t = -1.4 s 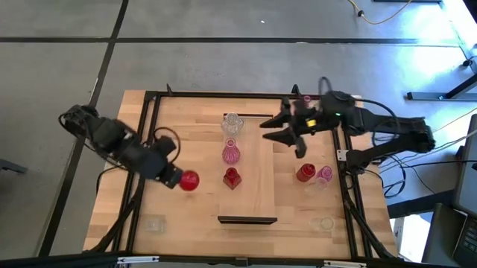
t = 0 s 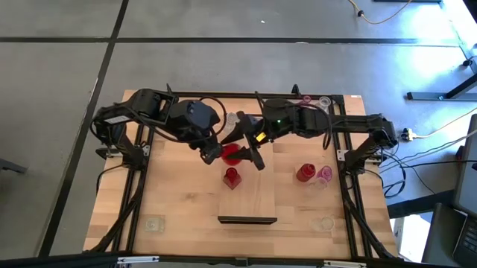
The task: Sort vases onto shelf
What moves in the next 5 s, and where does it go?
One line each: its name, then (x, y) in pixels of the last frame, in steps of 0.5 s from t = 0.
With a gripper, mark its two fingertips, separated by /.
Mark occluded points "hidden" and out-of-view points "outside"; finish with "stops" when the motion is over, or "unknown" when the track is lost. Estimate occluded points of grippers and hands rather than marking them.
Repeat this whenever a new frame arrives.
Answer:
round red glass vase: (230, 153) (233, 155) (236, 156) (237, 156) (235, 154) (237, 157) (240, 153) (254, 144) (265, 146) (259, 162) (252, 170)
robot's left gripper: (221, 150)/(221, 151) (227, 147)/(228, 148) (230, 152)/(230, 153) (227, 151)/(228, 152) (224, 148)/(226, 150) (221, 146)/(224, 150) (210, 126)/(213, 130) (198, 121)/(201, 126) (195, 124)/(198, 128) stops
robot's right gripper: (225, 157)/(221, 144) (223, 161)/(219, 147) (223, 160)/(220, 152) (222, 159)/(220, 151) (222, 158)/(219, 150) (223, 160)/(221, 153) (224, 157)/(222, 149) (242, 144)/(240, 137) (263, 139)/(262, 133) (249, 156)/(250, 150) (243, 167)/(244, 161)

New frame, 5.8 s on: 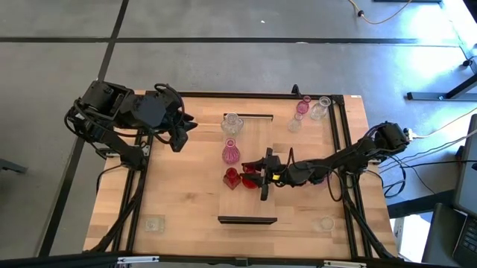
robot's right gripper: (240, 172)/(242, 166) (240, 174)/(241, 167) (240, 176)/(242, 166) (240, 177)/(242, 164) (239, 175)/(241, 162) (266, 167)/(268, 156) (263, 173)/(264, 168) (262, 167)/(263, 164) (257, 174)/(257, 171) (265, 160)/(266, 158) (310, 151)/(313, 149)

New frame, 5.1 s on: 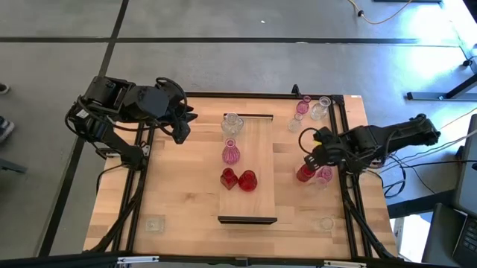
tall clear glass vase: (316, 186) (316, 186) (316, 186) (316, 186) (315, 187) (312, 191) (306, 175) (267, 139) (271, 125) (279, 128) (284, 121)
robot's left gripper: (194, 110)/(198, 116) (194, 109)/(198, 115) (194, 110)/(198, 115) (194, 112)/(198, 117) (194, 109)/(198, 114) (193, 108)/(197, 113) (193, 103)/(197, 108) (194, 107)/(198, 112) (194, 108)/(198, 113) (229, 111)/(230, 118) (264, 104)/(265, 117)
robot's right gripper: (311, 155)/(315, 153) (311, 161)/(317, 157) (312, 166)/(316, 163) (321, 177)/(325, 173) (321, 184)/(326, 181) (325, 190)/(325, 190) (322, 173)/(322, 172) (277, 137)/(277, 137) (286, 119)/(286, 119) (290, 127)/(290, 127) (300, 113)/(300, 113)

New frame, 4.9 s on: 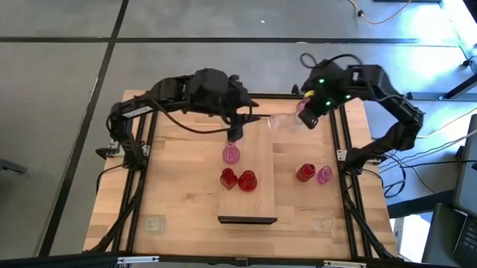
tall clear glass vase: (285, 121) (278, 117) (273, 114) (271, 114) (269, 114) (267, 113) (268, 104) (274, 102) (279, 99) (284, 98) (286, 99)
robot's left gripper: (259, 107)/(260, 118) (273, 105)/(274, 120) (279, 110)/(280, 125) (278, 109)/(279, 121) (275, 109)/(276, 120) (271, 109)/(273, 119) (270, 96)/(274, 105) (280, 87)/(282, 96) (284, 81)/(285, 90) (289, 84)/(291, 93) (290, 83)/(291, 92)
robot's right gripper: (300, 115)/(300, 115) (289, 110)/(289, 110) (282, 113)/(282, 113) (280, 114)/(280, 114) (278, 113)/(278, 112) (278, 112)/(279, 110) (300, 95)/(301, 88) (300, 95)/(302, 85) (283, 104)/(282, 92) (276, 103)/(273, 91) (274, 103)/(272, 94)

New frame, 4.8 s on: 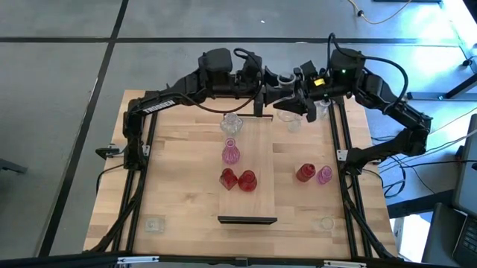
tall clear glass vase: (287, 98) (284, 101) (280, 105) (275, 110) (271, 114) (274, 119) (271, 122) (267, 124) (264, 127) stops
robot's left gripper: (290, 82)/(291, 91) (287, 82)/(288, 91) (281, 90)/(283, 99) (280, 92)/(282, 101) (264, 69)/(266, 82) (241, 65)/(244, 78) (212, 65)/(217, 79) (218, 91)/(224, 103) (204, 99)/(206, 109) stops
robot's right gripper: (274, 103)/(272, 92) (273, 106)/(272, 96) (262, 115)/(262, 106) (262, 115)/(262, 106) (262, 118)/(263, 109) (262, 118)/(263, 110) (258, 124)/(262, 115) (253, 124)/(257, 116) (251, 128)/(255, 117) (249, 122)/(253, 111) (261, 113)/(266, 100)

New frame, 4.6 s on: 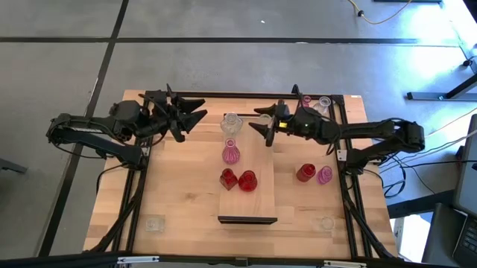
tall clear glass vase: (263, 128) (263, 128) (263, 128) (262, 128) (258, 128) (255, 127) (253, 127) stops
robot's right gripper: (249, 122)/(254, 110) (267, 113)/(272, 101) (278, 127)/(279, 124) (271, 132)/(271, 132) (265, 131)/(265, 131) (260, 131)/(260, 131) (259, 130)/(259, 130) (259, 128)/(259, 128) (257, 127)/(257, 127) (271, 112)/(271, 112) (298, 112)/(301, 111)

